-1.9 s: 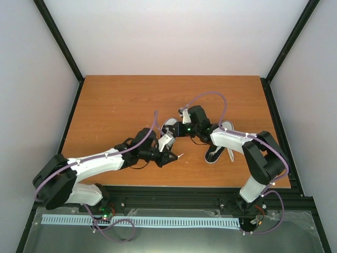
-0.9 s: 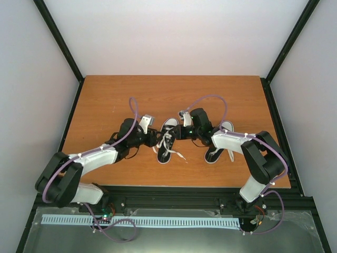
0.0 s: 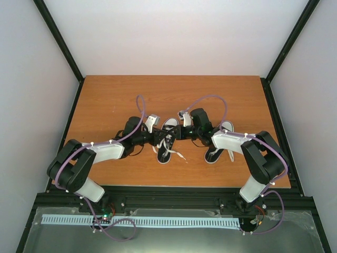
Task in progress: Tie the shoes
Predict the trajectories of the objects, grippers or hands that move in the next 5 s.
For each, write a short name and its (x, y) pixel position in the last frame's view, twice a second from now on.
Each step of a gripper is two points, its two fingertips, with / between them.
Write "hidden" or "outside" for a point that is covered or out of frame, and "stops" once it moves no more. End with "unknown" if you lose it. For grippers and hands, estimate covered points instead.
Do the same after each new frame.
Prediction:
robot's left gripper: (165, 132)/(167, 133) (166, 133)/(167, 134) (167, 133)/(167, 133) (166, 131)/(166, 131) (166, 131)/(166, 131) (164, 138)/(164, 138) (159, 144)/(160, 145) (149, 138)/(158, 139) (158, 139)/(167, 140) (162, 141)/(165, 141) (163, 140)/(163, 140)
robot's right gripper: (169, 132)/(169, 132) (169, 132)/(169, 132) (169, 136)/(176, 135) (166, 153)/(172, 150) (171, 153)/(171, 153) (176, 141)/(176, 141) (175, 138)/(175, 138) (174, 143)/(174, 143) (174, 143)/(174, 143) (173, 143)/(173, 143) (168, 140)/(168, 140)

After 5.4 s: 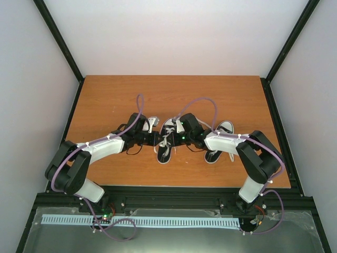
robot's left gripper: (163, 139)/(163, 139) (163, 139)/(164, 139) (163, 139)/(167, 140) (156, 135)/(163, 135) (154, 139)/(161, 139) (158, 139)/(164, 138) (159, 137)/(165, 137) (159, 137)/(165, 136) (159, 136)/(166, 135) (160, 136)/(167, 134) (163, 136)/(167, 135)

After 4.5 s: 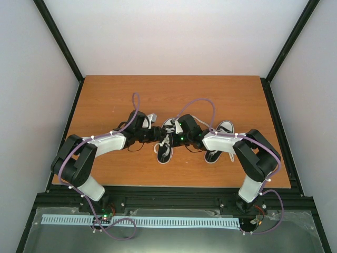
robot's left gripper: (160, 136)/(167, 134) (163, 136)/(167, 135) (166, 138)/(167, 138) (166, 141)/(169, 140) (167, 141)/(167, 141) (166, 140)/(166, 140) (166, 139)/(166, 139) (165, 140)/(165, 140) (164, 138)/(164, 138) (160, 135)/(160, 135) (157, 135)/(157, 135)
robot's right gripper: (166, 140)/(166, 140) (166, 140)/(166, 140) (166, 141)/(166, 141) (166, 141)/(166, 141) (166, 141)/(167, 141) (168, 139)/(171, 139) (168, 139)/(176, 138) (161, 139)/(168, 137) (167, 138)/(167, 138) (174, 133)/(174, 133) (177, 131)/(178, 131)

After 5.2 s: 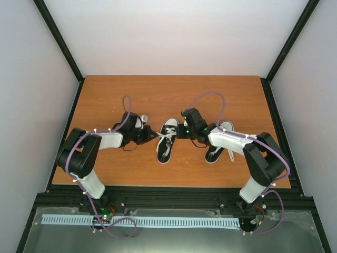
robot's left gripper: (157, 135)/(157, 135) (159, 132)/(159, 132) (159, 132)/(159, 132) (159, 132)/(159, 132) (158, 132)/(161, 130) (158, 133)/(162, 130) (159, 133)/(164, 131) (161, 134)/(166, 131) (164, 133)/(167, 132) stops
robot's right gripper: (178, 130)/(178, 130) (173, 138)/(184, 136) (167, 145)/(173, 143) (166, 142)/(169, 141) (169, 142)/(169, 142) (176, 150)/(176, 150) (172, 149)/(184, 148) (169, 137)/(180, 139) (171, 134)/(180, 138) (173, 133)/(179, 137) (174, 133)/(180, 138)

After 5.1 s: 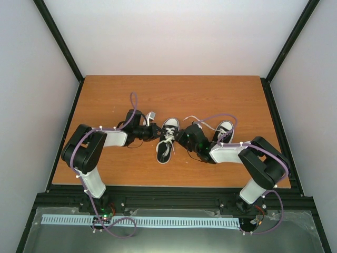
black sneaker with white laces: (167, 141) (167, 141) (167, 141) (167, 141) (167, 141) (167, 141) (167, 141) (166, 133) (159, 106) (144, 101) (145, 109)
robot's left gripper: (166, 133)/(166, 133) (166, 133)/(166, 133) (164, 133)/(164, 133) (157, 135)/(157, 135) (154, 136)/(154, 136) (146, 134)/(156, 130) (158, 145)/(167, 145) (166, 146)/(170, 146) (156, 103)/(156, 104) (138, 102)/(141, 103) (122, 98)/(142, 99)
robot's right gripper: (175, 133)/(180, 137) (177, 135)/(178, 136) (180, 128)/(180, 128) (187, 127)/(187, 127) (190, 132)/(190, 132) (190, 122)/(204, 130) (203, 123)/(220, 132) (208, 128)/(224, 137) (216, 131)/(233, 138) (214, 140)/(229, 145) (217, 140)/(218, 140)

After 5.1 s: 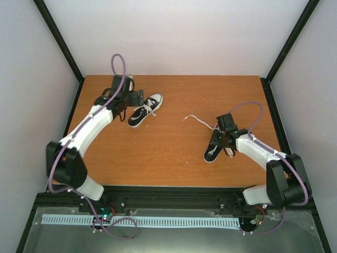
black sneaker with white laces: (217, 141) (185, 133) (185, 140) (182, 149) stops
robot's left gripper: (121, 96)/(140, 95) (120, 93)/(140, 89) (121, 95)/(140, 91) (132, 126)/(148, 122) (124, 124)/(142, 119) (125, 124)/(142, 119) (145, 128)/(159, 127) (166, 128)/(175, 131) (181, 125)/(187, 128) (185, 127)/(185, 127) (176, 130)/(176, 130)
robot's right gripper: (217, 139)/(218, 139) (185, 133)/(185, 133) (184, 139)/(185, 139) (172, 144)/(191, 144) (164, 126)/(178, 125) (170, 122)/(176, 122) (175, 115)/(175, 115) (185, 109)/(185, 109) (187, 110)/(188, 110) (190, 113)/(198, 115) (199, 142)/(216, 147)

